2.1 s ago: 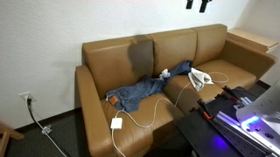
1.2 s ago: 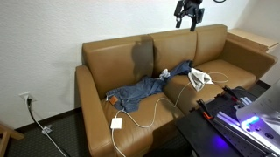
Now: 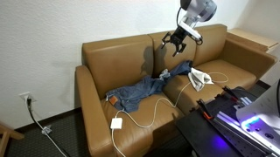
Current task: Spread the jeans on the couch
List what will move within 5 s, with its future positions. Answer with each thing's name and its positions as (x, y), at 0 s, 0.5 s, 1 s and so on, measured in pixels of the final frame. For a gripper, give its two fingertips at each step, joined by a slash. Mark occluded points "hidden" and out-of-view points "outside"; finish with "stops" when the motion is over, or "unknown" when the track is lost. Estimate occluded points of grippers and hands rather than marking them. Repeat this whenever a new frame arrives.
gripper: (173, 56)/(162, 50) (167, 67)/(157, 60) (164, 69)/(156, 62) (160, 76)/(153, 69) (158, 77)/(151, 70) (156, 81)/(149, 74) (154, 81)/(148, 75) (154, 81)/(148, 75) (151, 79)/(148, 76) (150, 76)/(150, 76) (152, 74)/(152, 74)

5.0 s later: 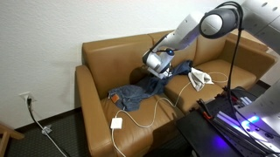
blue jeans: (147, 87) (150, 85) (154, 84) (158, 82) (162, 82) stops
gripper: (152, 74)/(152, 74) (153, 60)/(153, 60) (157, 56)/(156, 56) (164, 48)/(163, 47) (173, 52)/(172, 52) (170, 61)/(168, 59) (158, 53)/(153, 49) (160, 55)/(152, 49) (177, 61)/(169, 57) (163, 62)/(156, 57) (154, 75)/(146, 70)

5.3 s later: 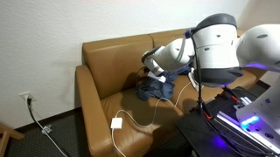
blue jeans: (162, 82) (162, 82) (162, 82) (162, 82) (161, 82) (160, 83) (158, 84) (156, 85) (151, 87) (148, 88) (146, 89)
gripper: (154, 77)/(146, 73) (154, 85)/(145, 85) (149, 87)/(140, 89) (151, 95)/(143, 99) (146, 95)/(141, 98) (140, 97)/(139, 97) (126, 101)/(125, 101) (126, 101)/(125, 102) (116, 105)/(115, 105) (115, 105)/(115, 105) (109, 106)/(108, 107)

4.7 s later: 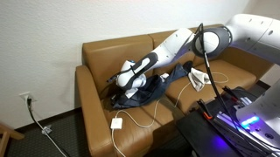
blue jeans: (147, 89) (144, 90) (141, 92) (139, 93) stops
gripper: (113, 105)/(113, 105) (107, 107)/(106, 108) (108, 105)/(106, 107) (111, 99)/(106, 104) (116, 90)/(108, 97) (117, 92)/(107, 98) (129, 84)/(118, 88) (149, 86)/(136, 88) (155, 86)/(142, 87) (161, 78)/(150, 78) (158, 82)/(147, 81)

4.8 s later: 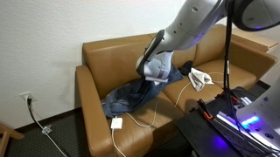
gripper: (154, 78)/(143, 77) (160, 85)/(150, 84) (157, 87)/(147, 87) (150, 91)/(140, 91) (145, 91)/(140, 92) (143, 90)/(141, 90) (149, 81)/(148, 82) (165, 66)/(164, 66) (169, 60)/(168, 60) (169, 57)/(167, 58) (167, 63)/(160, 64)

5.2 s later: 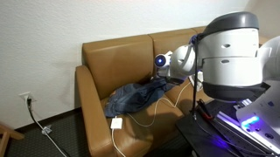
gripper: (172, 65)/(162, 65) (171, 68)/(160, 67) (177, 73)/(168, 69) (175, 73)/(167, 69) (176, 70)/(170, 64) (181, 77)/(175, 71) (175, 77)/(172, 69) (176, 81)/(173, 73) (174, 77)/(172, 69) (174, 80)/(171, 73) (178, 80)/(175, 74)

